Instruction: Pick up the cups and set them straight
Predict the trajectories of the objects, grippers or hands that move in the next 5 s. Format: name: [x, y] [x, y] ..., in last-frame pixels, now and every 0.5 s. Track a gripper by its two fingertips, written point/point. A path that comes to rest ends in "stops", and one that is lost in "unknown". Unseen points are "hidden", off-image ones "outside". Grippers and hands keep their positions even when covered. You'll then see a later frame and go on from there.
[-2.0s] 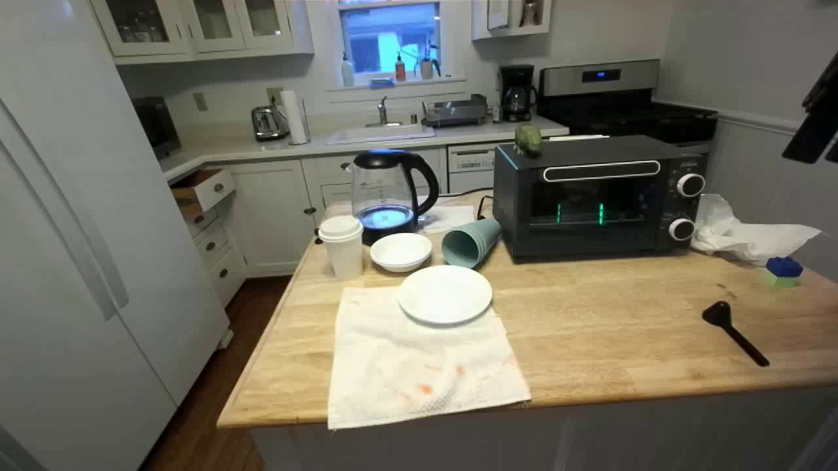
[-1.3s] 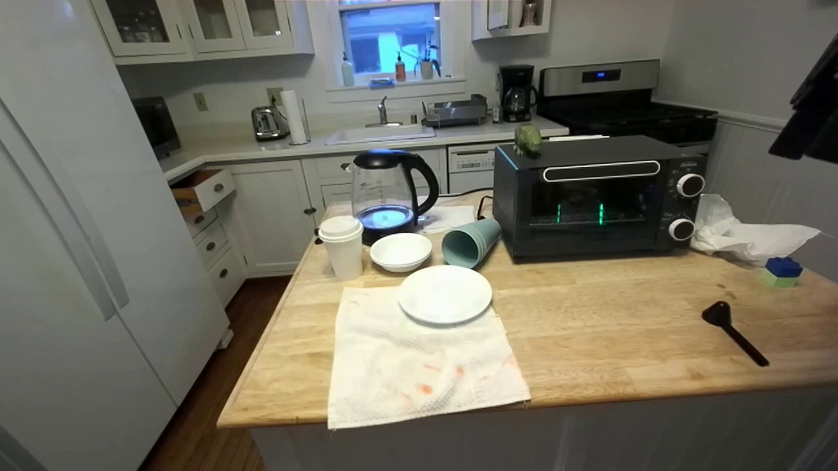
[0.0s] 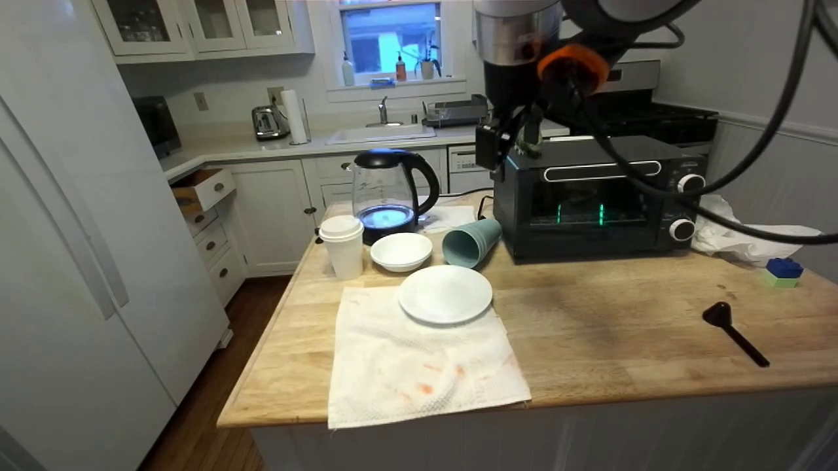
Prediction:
stack of teal cups: [470, 242] [470, 242] [470, 242] [470, 242] [470, 242] [470, 242] [470, 242] [470, 242] [467, 234] [462, 209] [469, 203]
gripper: [528, 141]/[497, 177] [490, 163]/[463, 204] [472, 176]/[450, 216] [474, 175]/[451, 215] [491, 191]/[468, 232] [483, 201]/[463, 240] [478, 204]/[462, 238] [474, 215]/[468, 229] [472, 208]/[470, 212] [468, 187]/[466, 191] [479, 170]/[478, 174]

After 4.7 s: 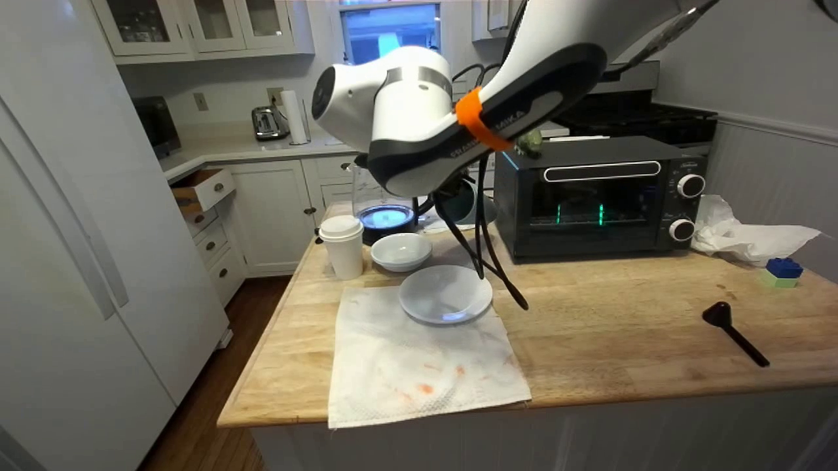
stack of teal cups: [460, 199] [474, 205] [479, 211] [469, 218] [465, 222] [453, 218] [444, 213] [441, 212] stops
gripper: [470, 180]/[468, 184] [484, 171]/[483, 174] [492, 181]/[490, 184] [484, 191]/[480, 193] [484, 195]/[481, 197] [474, 198]/[470, 199] [465, 192]/[460, 192] [464, 192]/[460, 192] [464, 196]/[460, 196] [458, 199]/[454, 198] [458, 201]/[450, 200]

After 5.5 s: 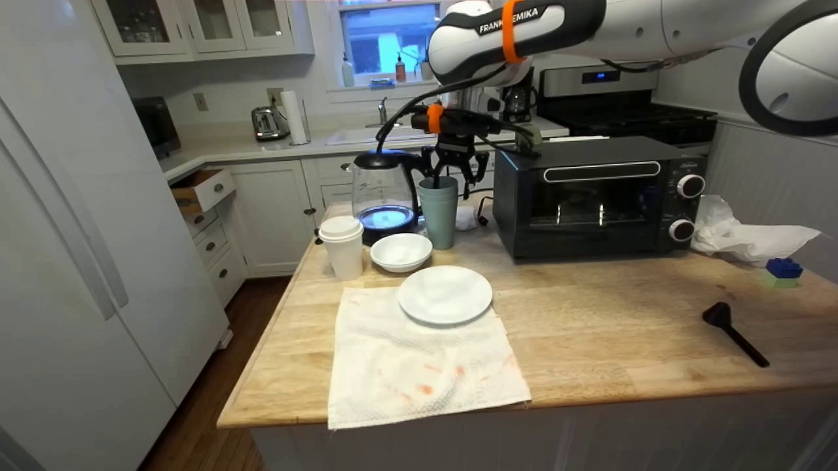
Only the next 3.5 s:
gripper: [466, 196]/[439, 192] [476, 170]/[436, 166] [481, 144]/[441, 145] [484, 133]/[451, 140] [497, 139]/[471, 148] [535, 148]/[507, 154] [555, 154]/[518, 155] [560, 162]/[520, 163]

